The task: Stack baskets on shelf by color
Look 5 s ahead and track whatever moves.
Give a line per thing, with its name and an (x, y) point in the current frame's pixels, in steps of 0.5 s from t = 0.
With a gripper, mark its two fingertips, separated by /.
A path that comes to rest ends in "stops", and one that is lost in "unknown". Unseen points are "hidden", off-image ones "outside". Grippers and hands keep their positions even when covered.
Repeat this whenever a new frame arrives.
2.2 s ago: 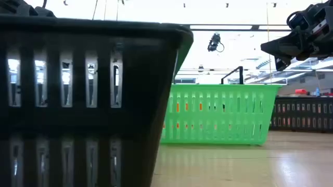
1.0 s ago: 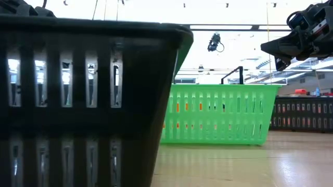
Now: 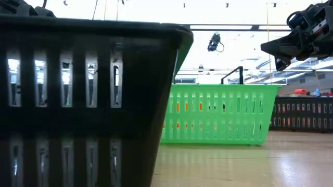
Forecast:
robot's left gripper: (88, 46)/(87, 45) (88, 46)/(87, 45) (88, 47)/(87, 45) (88, 47)/(87, 45) (90, 50)/(89, 47) (92, 57)/(87, 44) (92, 35)/(84, 20) (92, 30)/(85, 16) (104, 37)/(104, 29) (119, 32)/(119, 22) (130, 13)/(129, 2)
robot's right gripper: (260, 48)/(259, 49) (260, 48)/(259, 49) (260, 48)/(259, 49) (260, 48)/(259, 49) (260, 24)/(260, 25) (262, 17)/(261, 17) (262, 16)/(261, 17) (263, 12)/(262, 13) (249, 23)/(248, 32) (225, 18)/(225, 25) (216, 18)/(215, 26)

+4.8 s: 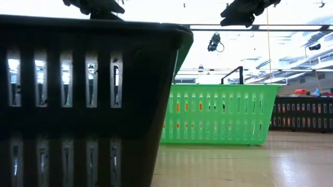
green plastic basket: (213, 114) (213, 114) (213, 114) (213, 114) (213, 114) (213, 114) (213, 114) (213, 114) (212, 114) (205, 102) (198, 72)
robot's left gripper: (126, 22)/(125, 11) (134, 1)/outside (142, 9)/outside (140, 5)/outside (137, 15)/(133, 4) (136, 16)/(133, 5) (135, 18)/(132, 7) (134, 18)/(131, 7) stops
robot's right gripper: (220, 18)/(219, 26) (215, 18)/(214, 27) (214, 15)/(212, 26) (216, 54)/(213, 59) (218, 57)/(212, 65) (216, 45)/(208, 56) (254, 68)/(228, 71) (281, 85)/(242, 80) (268, 98)/(240, 92) (251, 115)/(236, 110) (219, 68)/(218, 68)

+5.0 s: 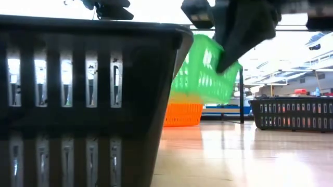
green plastic basket: (198, 72) (181, 75) (171, 84) (175, 89) (176, 92) (177, 98) stops
robot's left gripper: (133, 17)/(130, 5) (134, 15)/(132, 5) outside outside outside outside outside outside outside stops
robot's right gripper: (219, 68)/(218, 68) (181, 72)/(181, 72) (171, 82)/(171, 82) (174, 86)/(174, 86) (173, 87)/(173, 87) (171, 86)/(172, 86) (163, 79)/(164, 80) (159, 70)/(162, 73) (152, 72)/(158, 76) (141, 75)/(149, 80) (133, 100)/(142, 103)

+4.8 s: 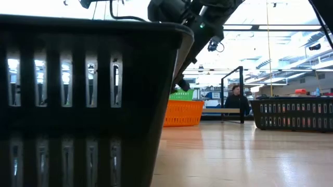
orange plastic basket: (176, 113) (172, 110) (172, 113) (172, 113) (173, 113) (179, 109) (198, 55) (206, 57) (211, 75) (215, 86) (216, 94)
robot's right gripper: (137, 100)/(145, 103) (141, 107)/(149, 110) (168, 109)/(173, 110) (167, 100)/(169, 101) (164, 105)/(165, 105) (174, 107)/(174, 107) (193, 38)/(192, 38) (212, 45)/(212, 45) (210, 71)/(210, 71) (216, 83)/(216, 83) (218, 94)/(218, 94)

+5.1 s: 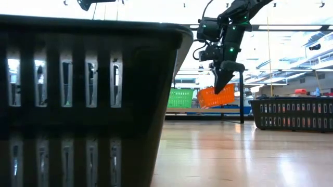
robot's left gripper: outside outside outside outside outside outside outside outside outside (111, 10)/outside (80, 46)/(75, 34)
robot's right gripper: (217, 94)/(216, 94) (220, 99)/(220, 99) (219, 99)/(219, 98) (218, 97)/(217, 97) (218, 97)/(217, 97) (217, 97)/(217, 97) (217, 97)/(215, 96) (212, 65)/(211, 66) (211, 41)/(206, 45) (197, 62)/(192, 64) (206, 59)/(199, 61)

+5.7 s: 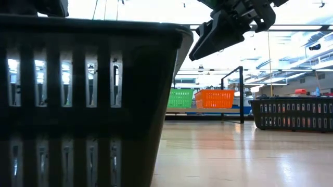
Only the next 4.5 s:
robot's left gripper: (23, 66)/(10, 53) outside outside outside outside (93, 60)/(93, 60) (128, 72)/(128, 72) (138, 75)/(138, 75) (137, 90)/(137, 90) (137, 94)/(137, 94)
robot's right gripper: (196, 58)/(191, 59) (198, 57)/(193, 59) (200, 58)/(195, 61) (200, 55)/(194, 58) (199, 53)/(194, 56) (207, 61)/(201, 63) (212, 67)/(205, 68) (198, 70)/(193, 70) (197, 77)/(193, 77) (196, 78)/(192, 78)

